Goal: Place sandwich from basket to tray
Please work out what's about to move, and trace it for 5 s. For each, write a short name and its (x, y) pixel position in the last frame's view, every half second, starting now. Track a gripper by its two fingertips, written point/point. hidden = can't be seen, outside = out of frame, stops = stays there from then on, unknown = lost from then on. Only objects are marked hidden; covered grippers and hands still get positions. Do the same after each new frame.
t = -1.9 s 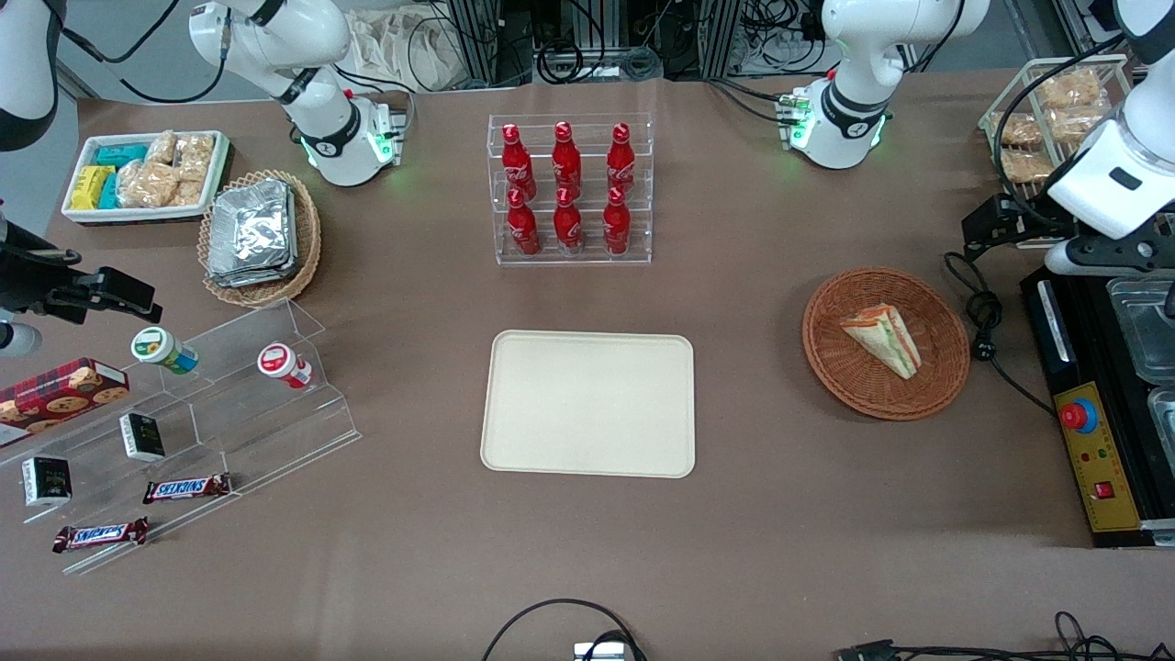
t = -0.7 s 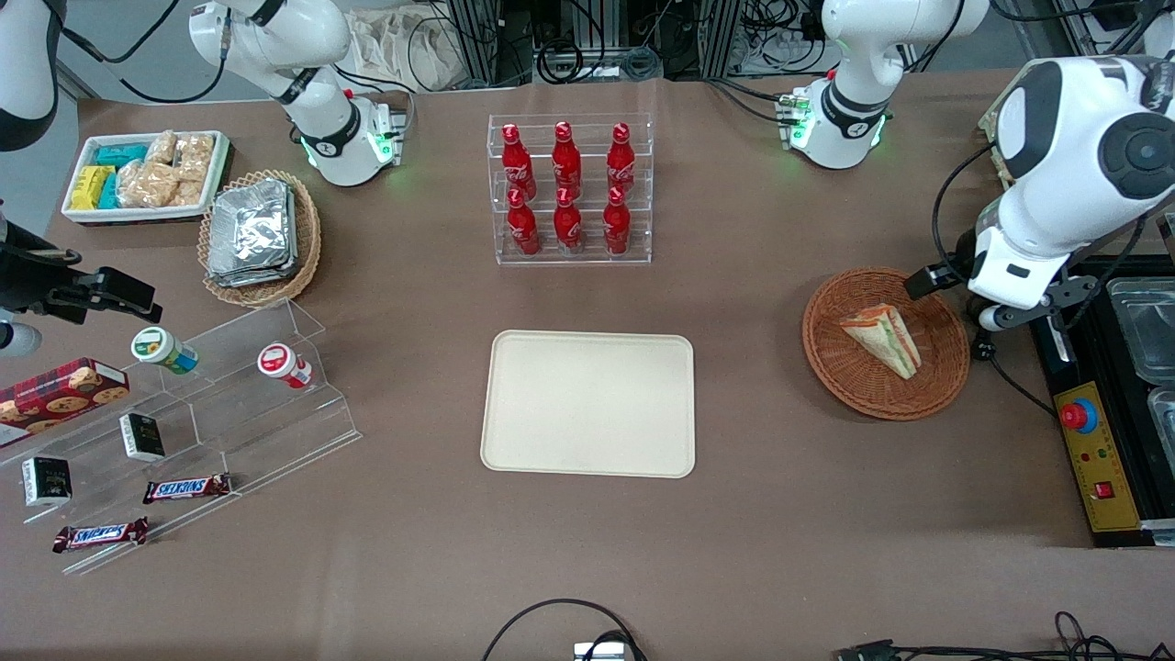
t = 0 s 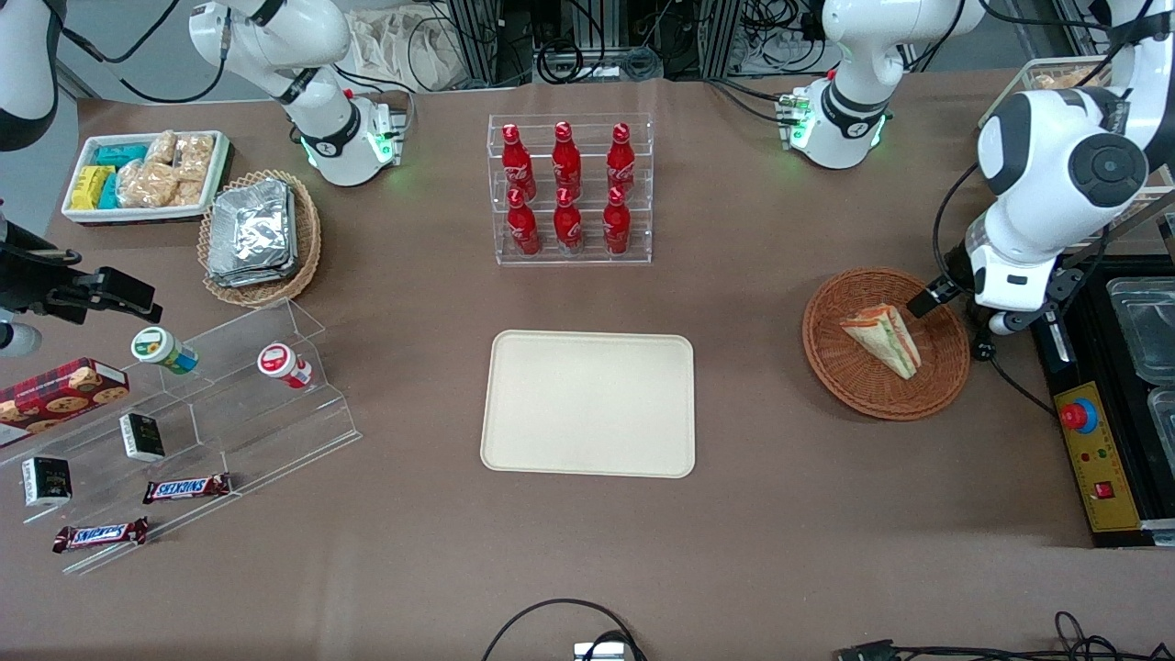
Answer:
triangular sandwich: (885, 340) (885, 340) (885, 340) (885, 340) (885, 340) (886, 338) (892, 332) (866, 332) (806, 341) (745, 364) (697, 392)
gripper: (914, 311)/(956, 280) (899, 318)/(937, 287) (888, 329)/(923, 299) (879, 338)/(912, 308) (869, 341)/(901, 312) (869, 335)/(884, 323) (883, 317)/(893, 312) (860, 310)/(870, 309) (811, 315)/(822, 317) (740, 336)/(750, 339) (695, 367)/(705, 369)

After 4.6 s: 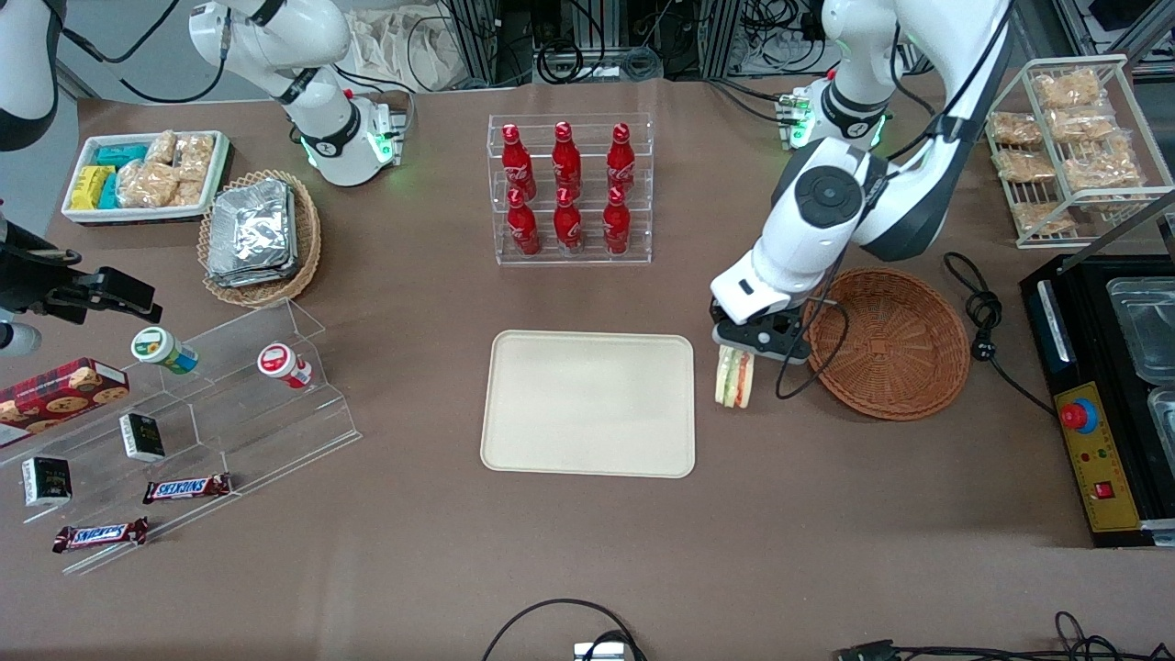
triangular sandwich: (734, 369) (690, 397) (670, 400) (654, 402) stops
gripper: (734, 342)/(744, 344) (686, 371)/(696, 373) (659, 382)/(669, 383) (653, 383)/(662, 385) (647, 380)/(662, 383) (633, 381)/(675, 388) (654, 398)/(708, 396) (754, 420)/(813, 403) (812, 425)/(873, 401) (853, 400)/(918, 382) (950, 344)/(1023, 335)

